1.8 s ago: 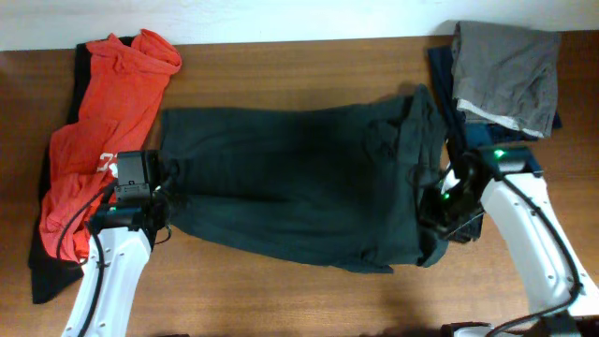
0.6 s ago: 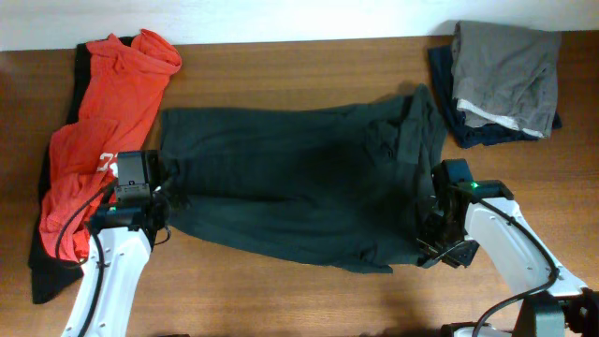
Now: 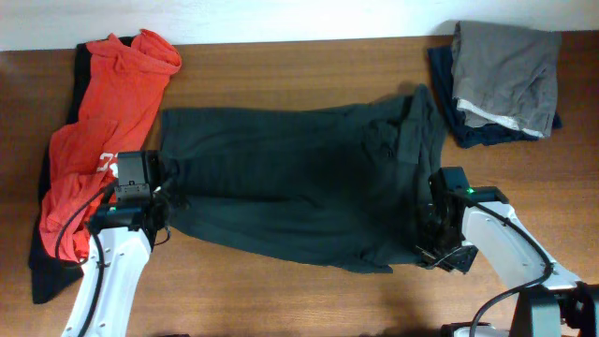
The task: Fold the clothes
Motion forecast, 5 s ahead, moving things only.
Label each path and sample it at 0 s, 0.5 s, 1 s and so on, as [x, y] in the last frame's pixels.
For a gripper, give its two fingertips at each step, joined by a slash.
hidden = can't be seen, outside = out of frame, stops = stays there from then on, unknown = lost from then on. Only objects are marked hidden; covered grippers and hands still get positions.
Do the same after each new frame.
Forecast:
dark green Nike T-shirt: [314, 182] [313, 180] [311, 171] [311, 178] [311, 171] [310, 170] [310, 170] [310, 170] [309, 170] [304, 169] [301, 174]
robot's left gripper: [164, 203]/[164, 203] [152, 196]/[152, 196] [131, 190]/[131, 190] [136, 200]/[136, 200] [150, 185]/[150, 185] [150, 186]/[150, 186] [150, 185]/[150, 185] [150, 185]/[150, 185] [151, 188]/[151, 188] [124, 163]/[124, 163] [124, 180]/[124, 180]
robot's right gripper: [434, 263]/[438, 265] [448, 237]/[448, 237] [473, 219]/[473, 219] [463, 194]/[464, 194] [442, 171]/[444, 172] [431, 201]/[447, 206] [425, 219]/[437, 222] [430, 216]/[445, 220] [430, 220]/[430, 220] [454, 195]/[454, 195] [475, 209]/[475, 209]

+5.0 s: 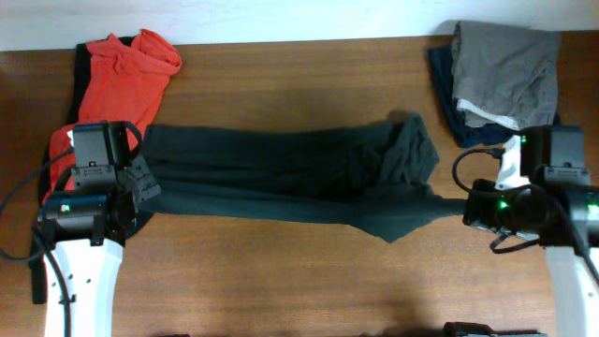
robot's left gripper: [124, 180]/[124, 180] [127, 197]/[127, 197] [137, 159]/[137, 159] [153, 151]/[154, 151] [145, 160]/[178, 150] [148, 153]/[192, 150] [153, 167]/[197, 164] [141, 163]/[189, 158] [140, 167]/[189, 162] [153, 154]/[196, 156] [135, 174]/[176, 169]
robot's right gripper: [475, 209]/[475, 209] [494, 216]/[495, 216] [471, 163]/[471, 163] [441, 152]/[443, 152] [426, 156]/[450, 162] [419, 157]/[446, 163] [393, 168]/[420, 170] [387, 166]/[417, 164] [389, 153]/[421, 149] [382, 140]/[413, 137] [380, 143]/[410, 141]

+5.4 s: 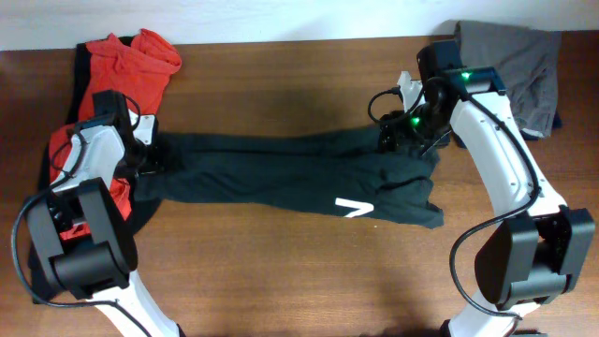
dark green Nike T-shirt: [304, 172] [304, 172] [308, 171] [322, 171] [333, 172] [339, 173] stops
robot's left gripper: [144, 169]/[171, 166] [163, 164]/[163, 164] [173, 146]/[173, 146] [219, 134]/[219, 134] [270, 144]/[270, 144] [286, 151]/[320, 167] [264, 152]/[299, 169] [273, 177]/[285, 186] [308, 188]/[308, 189] [316, 153]/[345, 173] [265, 108]/[301, 124]
robot's right gripper: [380, 145]/[411, 143] [380, 145]/[411, 143] [380, 145]/[411, 143] [382, 145]/[413, 143] [381, 139]/[412, 136] [385, 138]/[416, 136] [385, 138]/[416, 136] [385, 137]/[416, 135] [385, 134]/[416, 132] [414, 132]/[443, 138] [415, 153]/[447, 161]

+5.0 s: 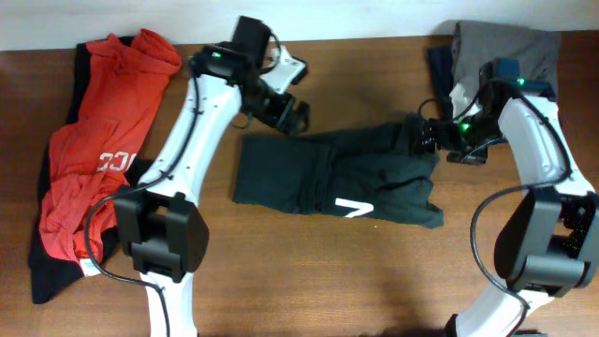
dark green Nike T-shirt: [340, 173] [340, 173] [342, 174] [349, 178] [350, 173] [322, 171] [299, 174] [298, 175] [298, 175] [298, 175] [295, 182]
robot's left gripper: [271, 108]/[306, 125] [238, 107]/[277, 123] [232, 106]/[271, 123] [219, 103]/[259, 121] [172, 103]/[215, 113] [139, 103]/[184, 108] stops
robot's right gripper: [415, 151]/[447, 158] [409, 167]/[438, 176] [399, 169]/[414, 175] [423, 182]/[424, 182] [418, 146]/[418, 146] [322, 152]/[323, 151] [258, 175]/[278, 166] [290, 168]/[315, 155] [309, 163]/[328, 154] [312, 167]/[312, 166] [261, 227]/[271, 216]

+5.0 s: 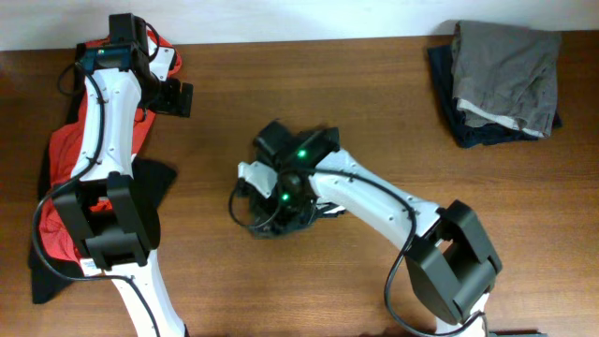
dark green Nike T-shirt: [295, 183] [293, 186] [294, 186] [294, 185] [292, 180] [292, 179] [292, 180] [292, 180] [294, 180] [345, 163] [368, 157]
robot's left gripper: [144, 102]/[187, 107] [144, 102]/[187, 106] [143, 101]/[187, 106] [143, 99]/[187, 104] [143, 98]/[187, 103] [143, 98]/[187, 103] [151, 107]/[194, 111] [152, 104]/[194, 108] [153, 102]/[195, 106] [153, 101]/[195, 105] [157, 97]/[198, 101]
robot's right gripper: [258, 231]/[271, 217] [289, 168]/[307, 160] [302, 173]/[322, 169] [307, 158]/[307, 158] [267, 115]/[268, 115] [250, 139]/[273, 135] [302, 163]/[313, 161] [326, 186]/[327, 186] [330, 190]/[330, 190] [388, 140]/[408, 142] [373, 136]/[404, 128]

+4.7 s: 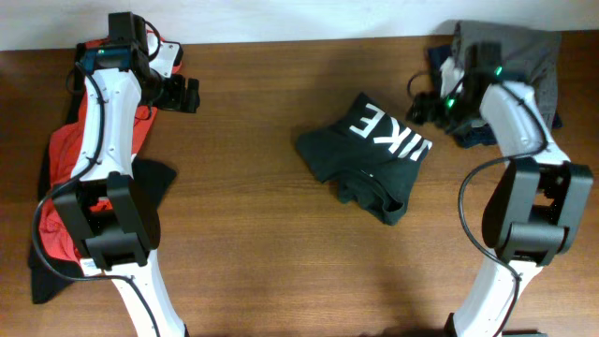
dark green Nike T-shirt: [368, 157] [368, 157] [362, 157] [357, 155] [361, 148] [378, 110] [439, 61] [505, 23] [501, 37] [498, 51] [496, 58]
robot's left gripper: [156, 98]/[197, 102] [156, 97]/[198, 101] [156, 95]/[198, 99] [156, 95]/[198, 99] [156, 95]/[198, 98] [156, 93]/[198, 97] [156, 92]/[198, 96] [155, 89]/[197, 94] [155, 87]/[197, 91] stops
robot's right gripper: [407, 116]/[434, 121] [357, 167]/[387, 154] [346, 187]/[377, 167] [343, 184]/[366, 168] [359, 162]/[361, 161] [391, 111]/[393, 110] [464, 59]/[468, 58] [544, 9]/[548, 6] [509, 54]/[512, 51] [529, 64]/[532, 62] [521, 78]/[557, 65]

